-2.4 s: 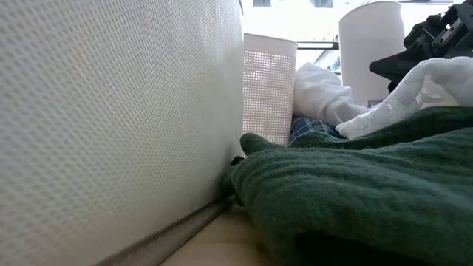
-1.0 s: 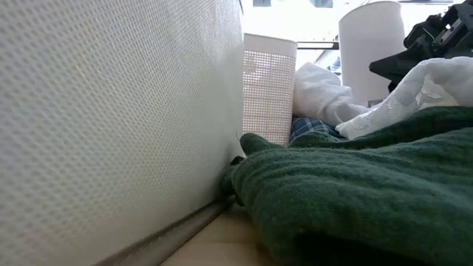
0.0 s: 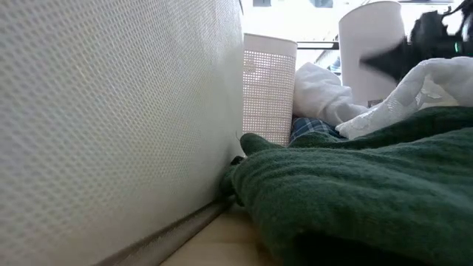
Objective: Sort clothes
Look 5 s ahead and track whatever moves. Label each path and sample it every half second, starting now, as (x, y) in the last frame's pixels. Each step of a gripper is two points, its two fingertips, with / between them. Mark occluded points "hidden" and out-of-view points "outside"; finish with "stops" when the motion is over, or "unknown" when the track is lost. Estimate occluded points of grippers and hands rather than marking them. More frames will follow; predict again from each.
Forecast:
white lace garment: (421, 102) (421, 102) (421, 102) (421, 102) (421, 102) (421, 100) (407, 90) (357, 61) (309, 43) (277, 41) hidden
black gripper: (360, 60)/(361, 62) outside outside outside outside outside (432, 92)/(440, 95) outside outside outside outside

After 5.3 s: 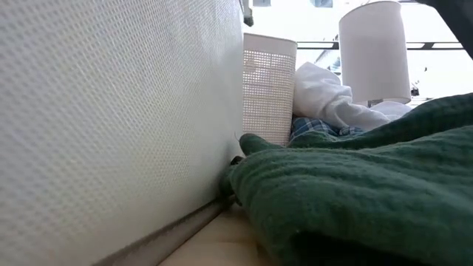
white shirt: (342, 103) (342, 103) (342, 103) (342, 105) (345, 98) (358, 67) (373, 59) (388, 52) (387, 35) (344, 15) (305, 16)
black gripper: (218, 41)/(233, 44) (258, 57)/(277, 64) (298, 74)/(321, 83) (335, 96)/(358, 105) (353, 127)/(362, 129) outside outside outside outside outside outside

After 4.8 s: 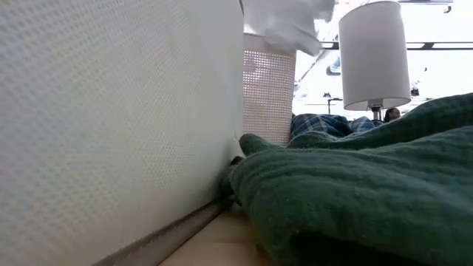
white shirt: (288, 15) (331, 18) (270, 52) (266, 74) (266, 75) (266, 75) (266, 75) (266, 75) (264, 75) (256, 72) (243, 67)
black gripper: outside outside (214, 30)/(218, 31) (225, 48)/(229, 50) (222, 46)/(238, 50) (225, 31)/(242, 38) outside outside (290, 71)/(300, 75) (286, 72)/(289, 74) outside

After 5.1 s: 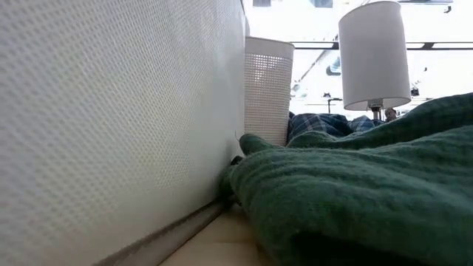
black gripper: outside (225, 37)/(229, 39) (211, 48)/(218, 50) (208, 48)/(220, 51) (207, 47)/(220, 51) (207, 46)/(220, 50) (207, 46)/(220, 49) (205, 44)/(219, 48) (213, 23)/(230, 28) (264, 44)/(284, 51) (325, 77)/(348, 85)

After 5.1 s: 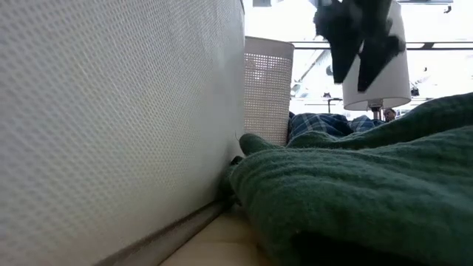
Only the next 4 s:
blue plaid garment: (340, 137) (348, 134) (355, 131) (355, 65) (268, 2) hidden hidden hidden hidden
green garment: (362, 188) (368, 187) (373, 185) (377, 184) stops
black gripper: (338, 83)/(361, 92) (360, 104)/(376, 109) (383, 125)/(391, 127) (377, 41)/(383, 42) outside outside outside outside outside

